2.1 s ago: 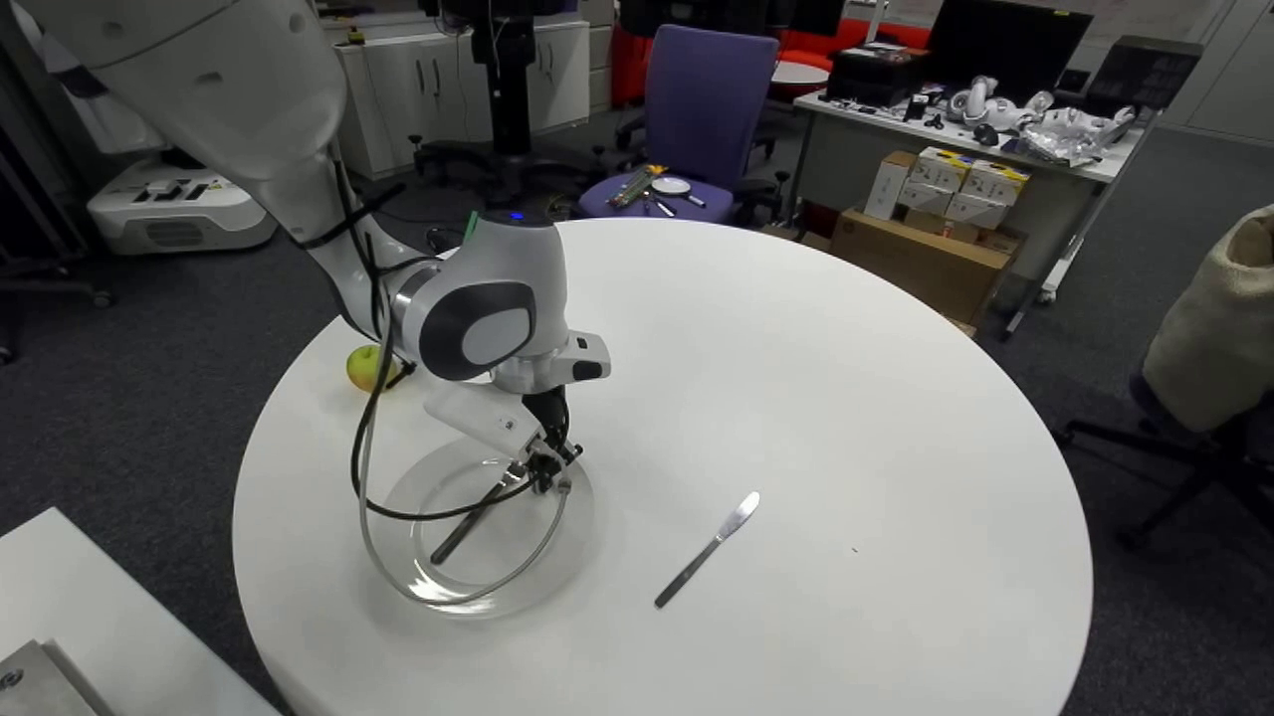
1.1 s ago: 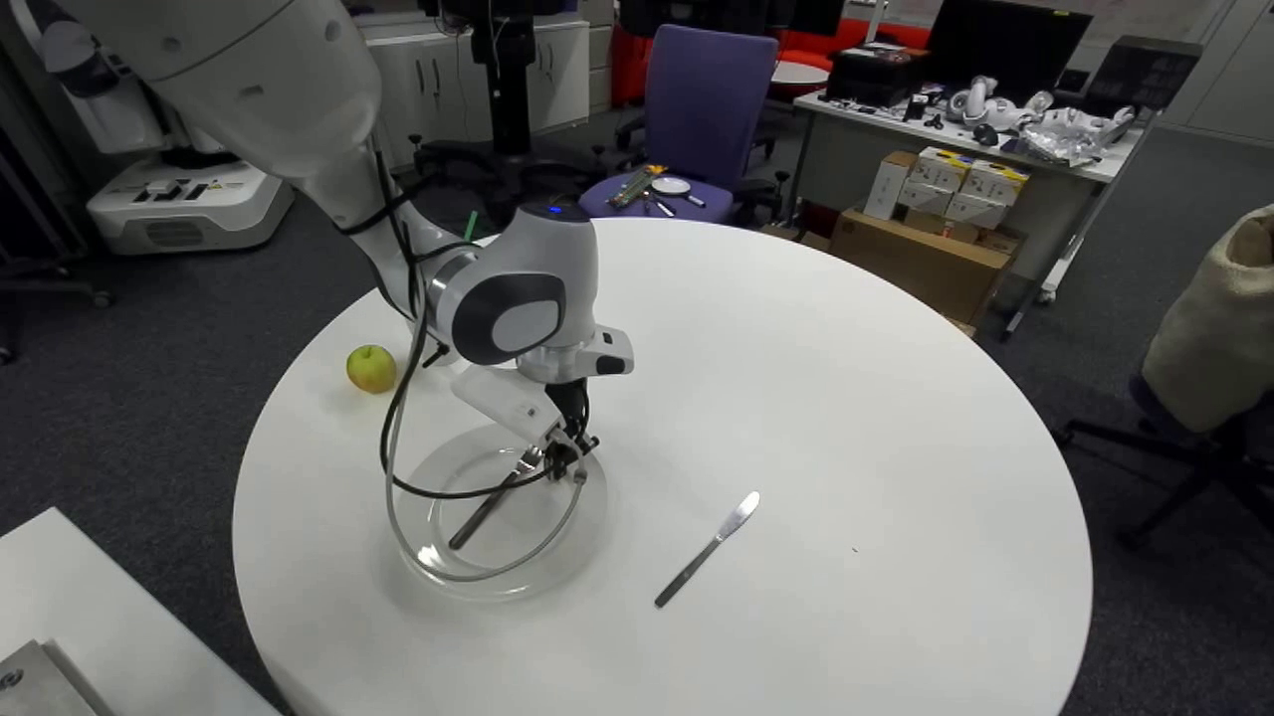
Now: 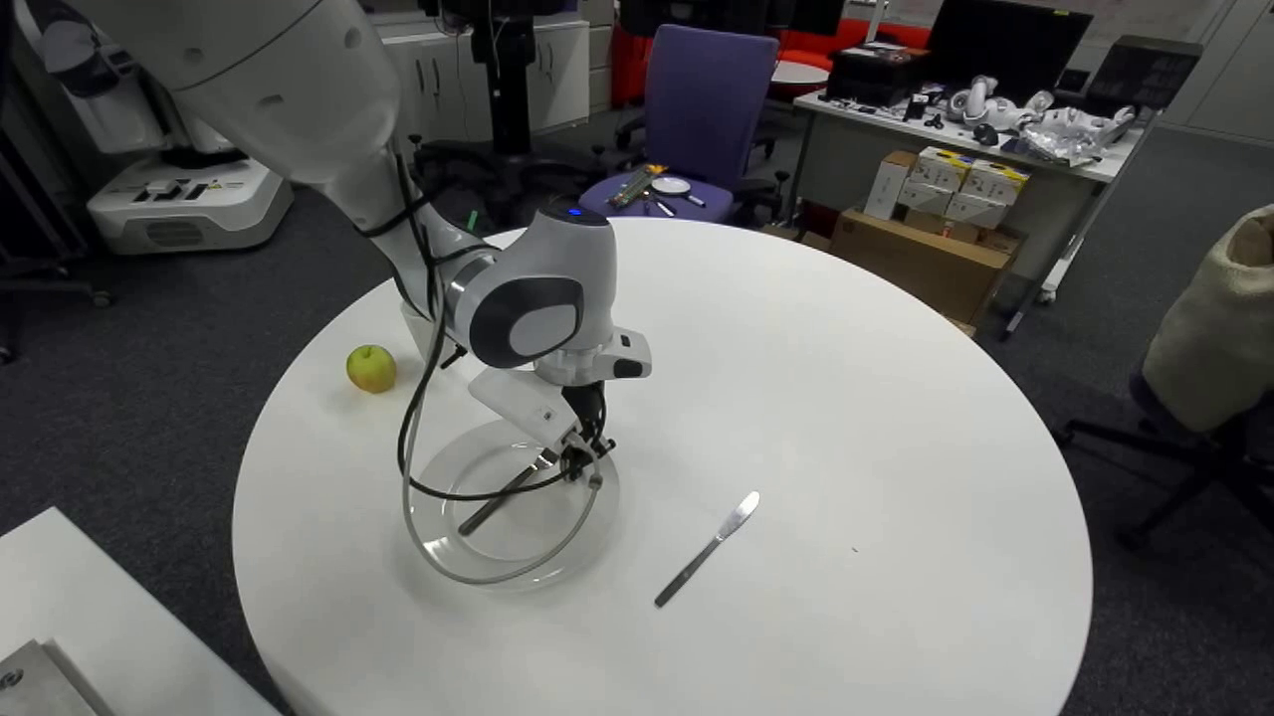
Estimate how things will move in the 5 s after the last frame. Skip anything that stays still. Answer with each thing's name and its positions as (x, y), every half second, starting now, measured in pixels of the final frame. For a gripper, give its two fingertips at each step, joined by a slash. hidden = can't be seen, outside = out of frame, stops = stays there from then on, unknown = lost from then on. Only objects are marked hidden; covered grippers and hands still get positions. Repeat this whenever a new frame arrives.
gripper: (573, 478)/(572, 478) (574, 470)/(552, 459) (586, 393)/(524, 388) (527, 417)/(453, 406) (516, 447)/(439, 429) (516, 447)/(439, 430) (565, 428)/(500, 397) (671, 446)/(616, 395) (736, 481)/(685, 424) (790, 561)/(734, 497) (784, 564)/(730, 501)

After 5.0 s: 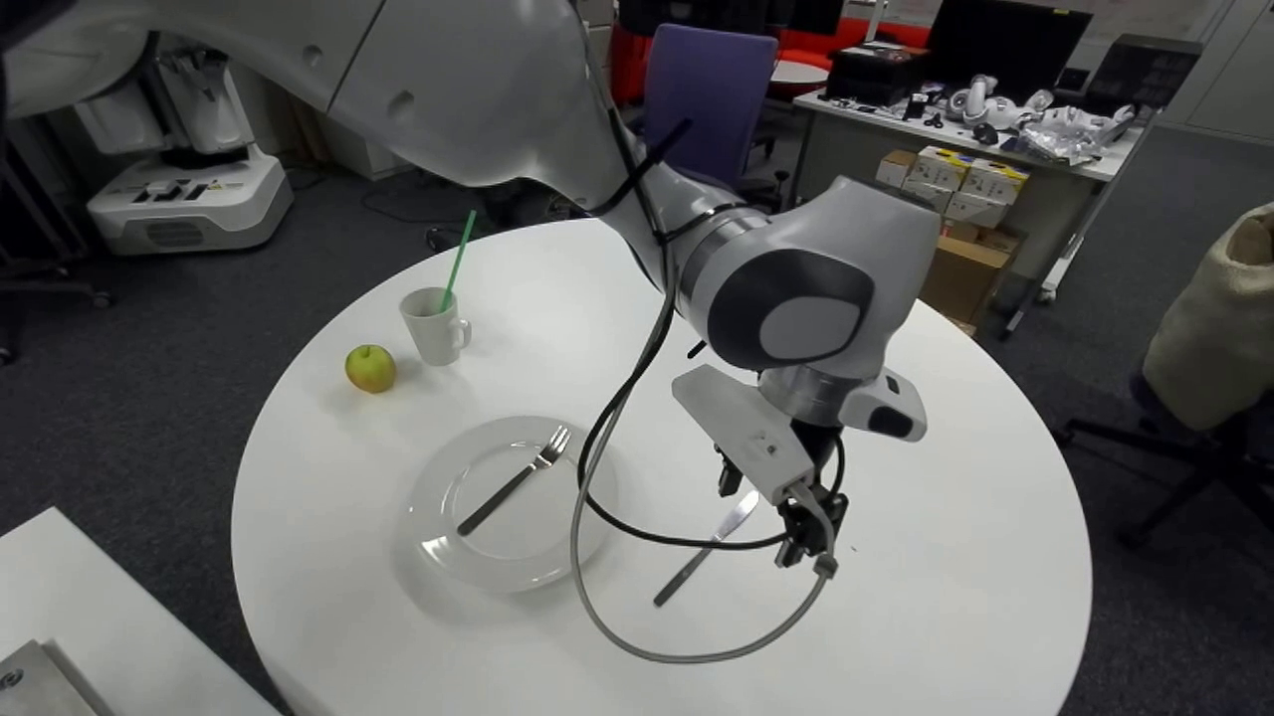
gripper: (784, 564)/(730, 501) (757, 574)/(706, 514) (729, 585)/(682, 531) (754, 576)/(704, 525) (750, 571)/(694, 523) (763, 586)/(706, 536) (734, 586)/(680, 534) (717, 572)/(676, 534) (705, 559)/(695, 550) stops

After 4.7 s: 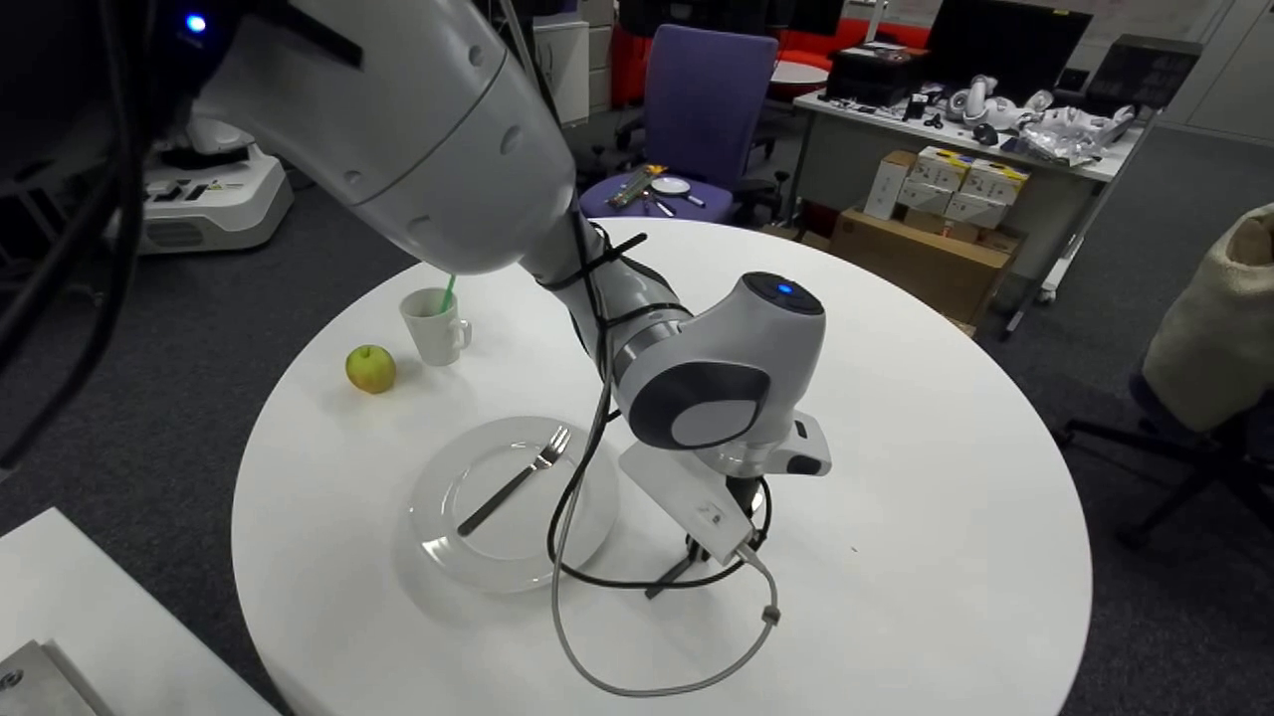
metal table knife: (705, 545) (702, 531) (678, 516) (619, 492) (579, 502) (566, 510) (562, 514) (556, 514) (537, 464) (548, 431) (585, 416)
gripper: (702, 557)/(696, 552) (702, 544)/(696, 538) (680, 529)/(673, 524) (614, 503)/(608, 499) (582, 504)/(575, 501) (555, 538)/(549, 535) (554, 537)/(548, 533) (559, 527)/(552, 522) (527, 465)/(522, 462) (549, 437)/(544, 434) (581, 429)/(575, 426)

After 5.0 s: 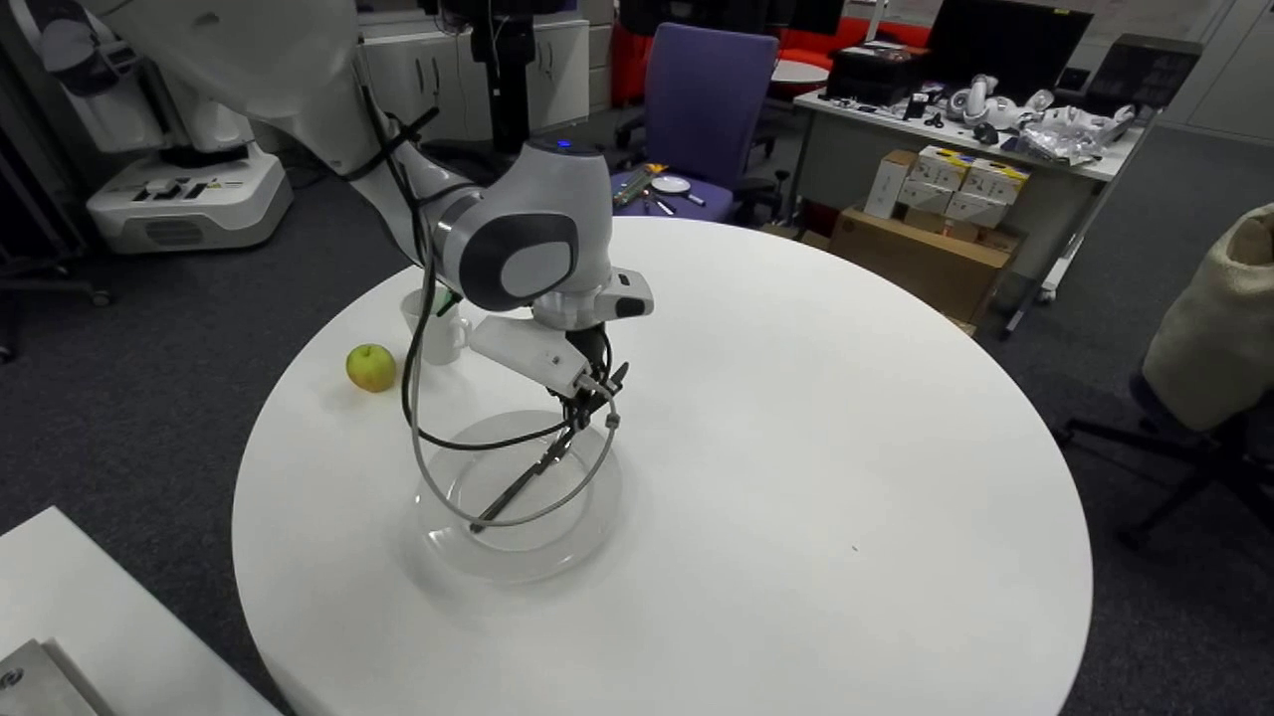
metal table knife: (585, 416) (580, 446) (572, 476) (562, 498) (557, 495) stops
gripper: (581, 429)/(575, 426) (584, 443)/(578, 440) (571, 486)/(565, 483) (559, 513)/(554, 509) (557, 504)/(551, 501) (556, 503)/(551, 500) (554, 498)/(548, 495) (561, 501)/(540, 492) (581, 506)/(531, 483) (608, 487)/(552, 459) (592, 484)/(550, 435)

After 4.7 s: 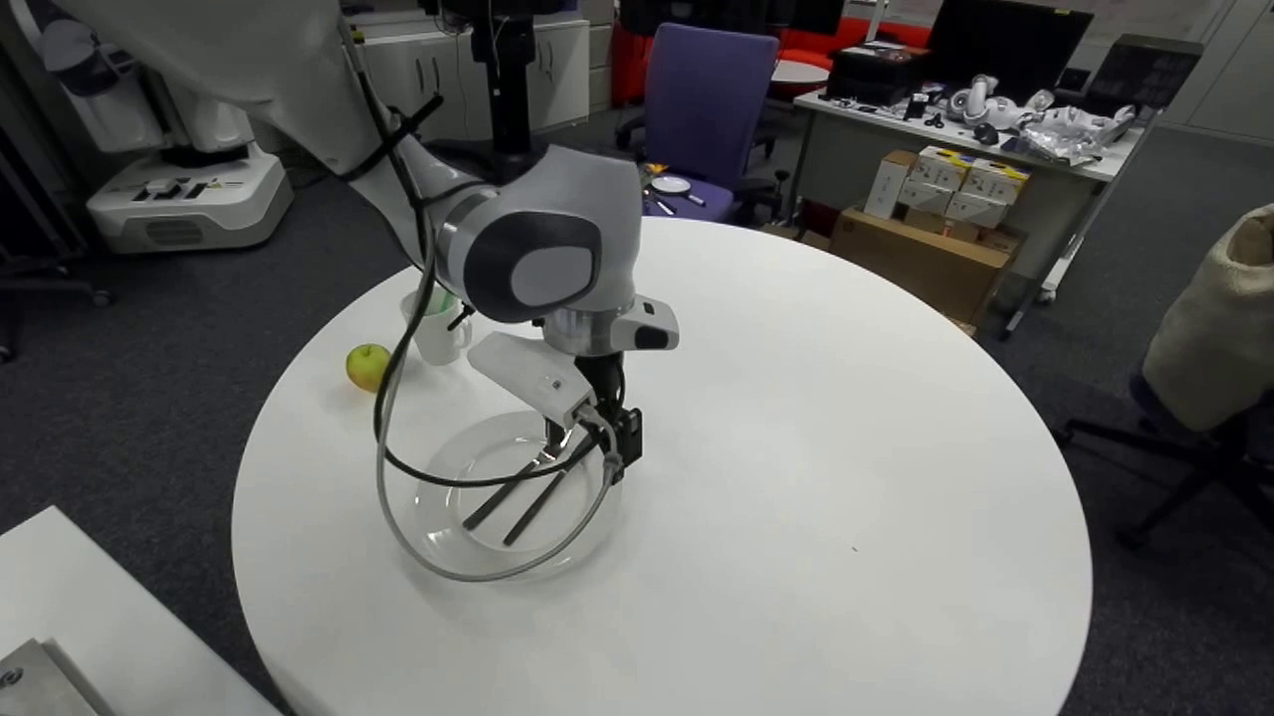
gripper: (612, 483)/(559, 447) (589, 486)/(549, 435) (589, 495)/(552, 442) (637, 510)/(620, 444) (641, 536)/(651, 472) (629, 535)/(653, 478) (616, 544)/(641, 490) (612, 551)/(635, 497) (605, 549)/(625, 495) (596, 548)/(615, 494) (596, 548)/(614, 494)

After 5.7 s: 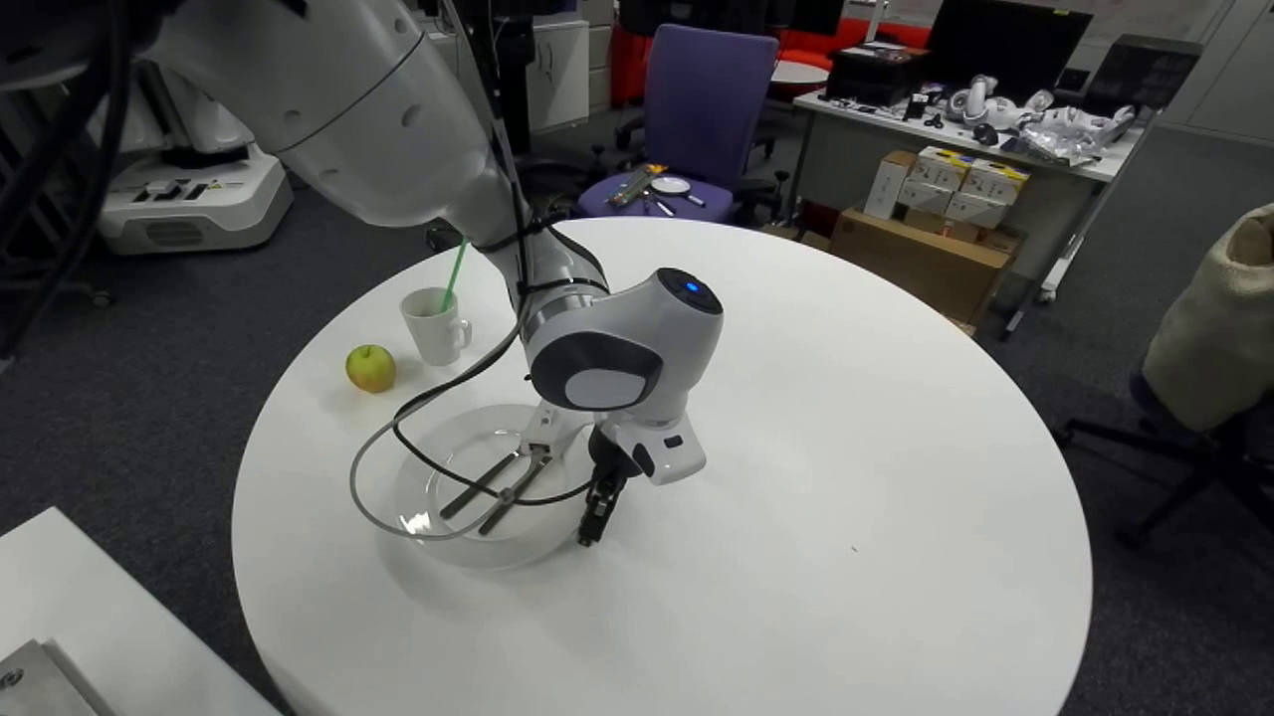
gripper: (586, 543)/(601, 490) (586, 543)/(601, 490) (627, 535)/(628, 479) (620, 510)/(596, 457) (581, 485)/(533, 440) (563, 489)/(502, 456) (563, 489)/(502, 456) (530, 394)/(476, 378) (472, 318)/(429, 305) (467, 309)/(439, 287) (451, 328)/(429, 304)

